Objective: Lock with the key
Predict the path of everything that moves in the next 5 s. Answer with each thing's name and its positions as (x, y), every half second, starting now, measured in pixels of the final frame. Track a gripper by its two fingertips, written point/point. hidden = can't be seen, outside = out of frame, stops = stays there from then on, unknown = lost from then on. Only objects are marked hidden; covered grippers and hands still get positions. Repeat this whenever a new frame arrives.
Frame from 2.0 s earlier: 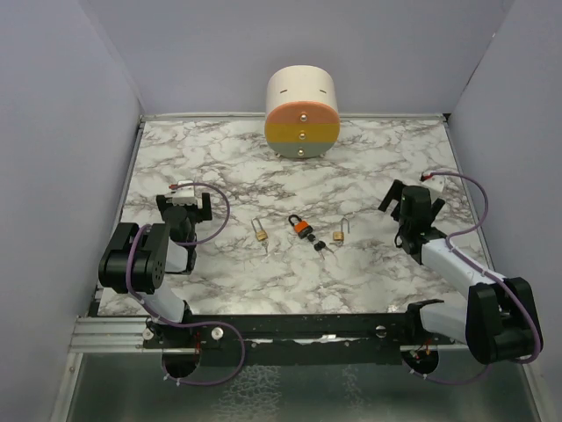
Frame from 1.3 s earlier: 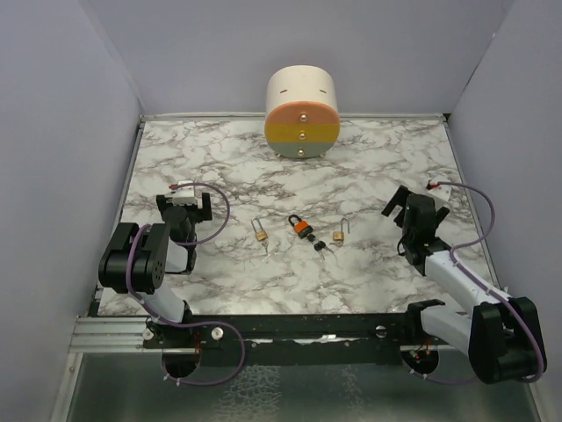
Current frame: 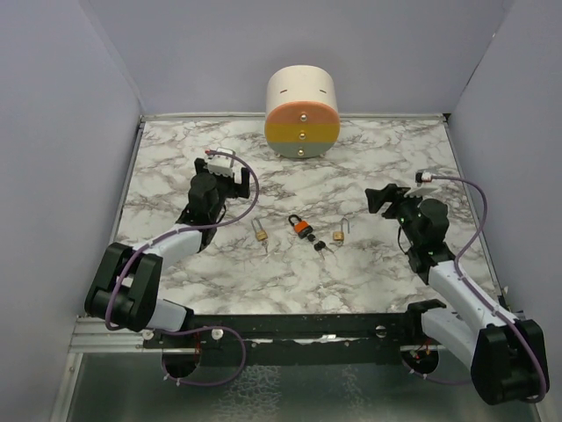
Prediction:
brass padlock with key: (340, 232) hidden hidden hidden hidden hidden hidden hidden hidden hidden (335, 156)
robot's right gripper: (367, 190)/(389, 190) (348, 211)/(363, 210) (327, 236)/(343, 234) (335, 238)/(351, 237) (333, 238)/(349, 238) (330, 235)/(345, 235) (332, 234)/(345, 235) (334, 233)/(346, 234) (336, 233)/(345, 234) (319, 183)/(328, 182) (333, 165)/(340, 162)

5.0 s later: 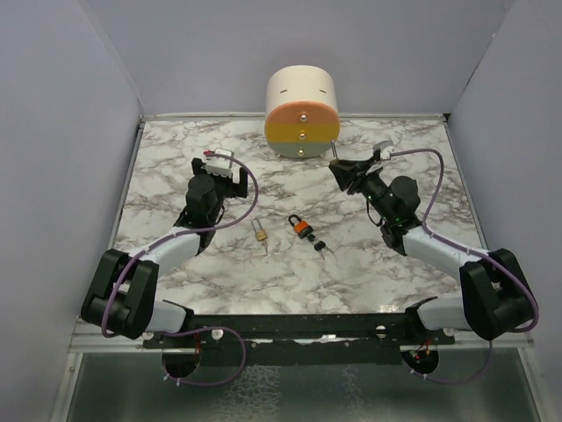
brass padlock with key: (335, 156) (335, 170) (335, 184) (334, 194) (334, 199) (335, 198) (335, 197) (335, 196) (335, 195) (331, 196) (325, 194)
robot's left gripper: (216, 165)/(246, 172) (231, 144)/(261, 158) (267, 139)/(290, 163) (295, 155)/(310, 184) (306, 170)/(311, 192) (314, 181)/(315, 193) (323, 183)/(323, 194) (328, 185)/(328, 191) (329, 187)/(329, 188) (325, 188)/(325, 189) (319, 185)/(319, 186)
robot's right gripper: (332, 164)/(339, 161) (332, 176)/(335, 171) (337, 194)/(338, 185) (340, 204)/(343, 193) (337, 209)/(339, 198) (338, 207)/(341, 197) (338, 206)/(341, 195) (337, 205)/(340, 195) (336, 203)/(339, 193) (332, 206)/(340, 186) (330, 208)/(335, 191)

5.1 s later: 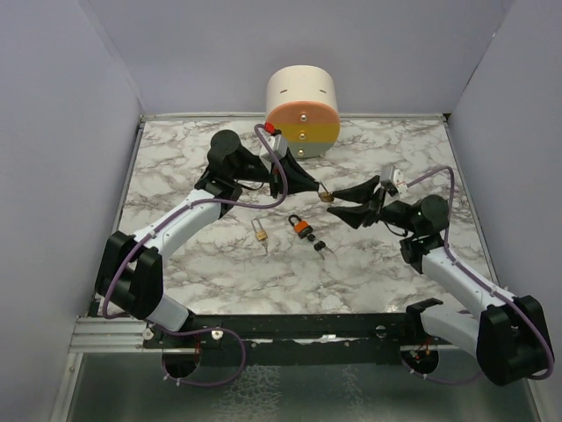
robot's left gripper: (319, 185)/(319, 186) (319, 188)/(319, 189) (319, 188)/(319, 190) (319, 188)/(318, 189) (318, 188)/(318, 189) (318, 187)/(318, 189) (318, 174)/(317, 190) (317, 173)/(317, 185) (322, 176)/(323, 186) stops
robot's right gripper: (329, 207)/(333, 193) (322, 205)/(324, 193) (316, 208)/(319, 195) (317, 201)/(317, 197) (315, 202)/(317, 195) (316, 200)/(317, 196) (317, 198)/(319, 194) (319, 197)/(321, 193) (323, 196)/(325, 193) stops

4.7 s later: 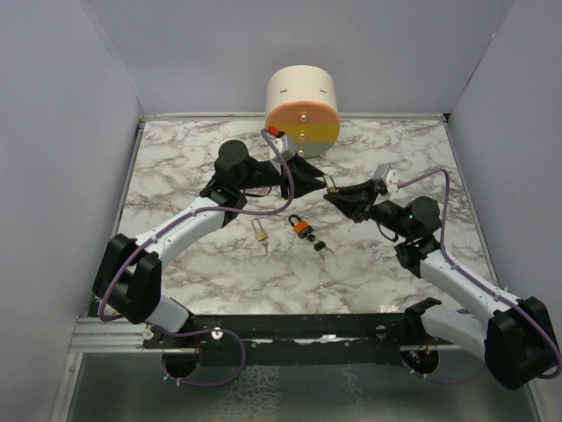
brass padlock with key: (331, 186) (331, 186) (331, 186) (333, 188) (335, 190) (337, 190) (338, 182) (342, 165) (351, 156) (353, 165) (341, 184)
robot's left gripper: (325, 174)/(326, 183) (325, 172)/(327, 182) (326, 176)/(327, 179) (328, 181)/(328, 182) (331, 182)/(331, 183) (333, 183)/(333, 184) (335, 176)/(335, 177) (335, 170)/(335, 171) (335, 170)/(336, 171) (318, 165)/(321, 178) (314, 161)/(315, 167)
robot's right gripper: (326, 193)/(328, 190) (325, 193)/(327, 190) (325, 193)/(327, 190) (327, 195)/(329, 192) (327, 196)/(328, 193) (329, 195)/(331, 191) (330, 185)/(333, 181) (332, 174)/(334, 170) (337, 164)/(340, 159) (345, 168)/(348, 164) (333, 189)/(335, 185)

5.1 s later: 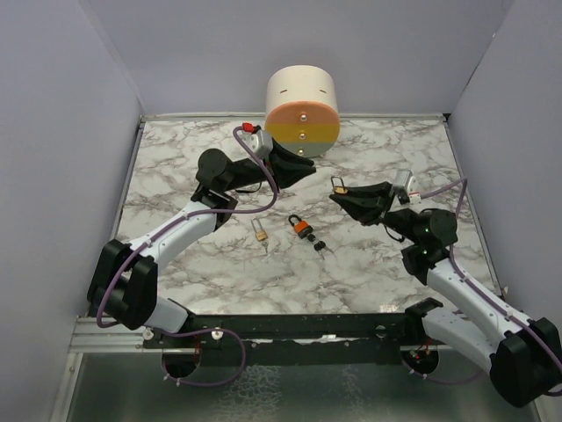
robot's left gripper: (314, 162)/(316, 167) (318, 169)/(318, 184) (323, 177)/(321, 192) (327, 182)/(326, 192) (330, 183)/(328, 190) (330, 184)/(329, 189) (332, 185)/(331, 190) (333, 187)/(333, 188) (339, 187)/(339, 187) (342, 187)/(342, 188) (344, 192)/(344, 192)

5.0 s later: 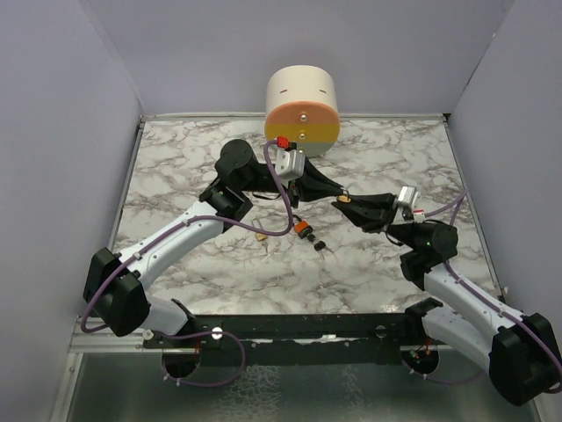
brass padlock with key: (344, 197) (345, 194) (349, 185) (353, 183) (357, 178) (351, 178) (343, 178) (342, 178) (342, 181) stops
robot's left gripper: (344, 191)/(344, 192) (344, 190)/(344, 190) (349, 181)/(349, 182) (352, 180)/(352, 181) (357, 173)/(357, 174) (350, 169)/(350, 169) (343, 167)/(343, 168) (343, 166)/(343, 167) (343, 170)/(343, 171) (344, 174)/(344, 175) (343, 169)/(344, 169)
robot's right gripper: (334, 199)/(336, 195) (336, 196)/(338, 191) (339, 186)/(341, 181) (342, 185)/(345, 180) (346, 176)/(349, 171) (339, 179)/(342, 174) (329, 199)/(348, 169) (336, 195)/(355, 178) (339, 195)/(351, 185) (339, 193)/(345, 188) (340, 190)/(342, 189)

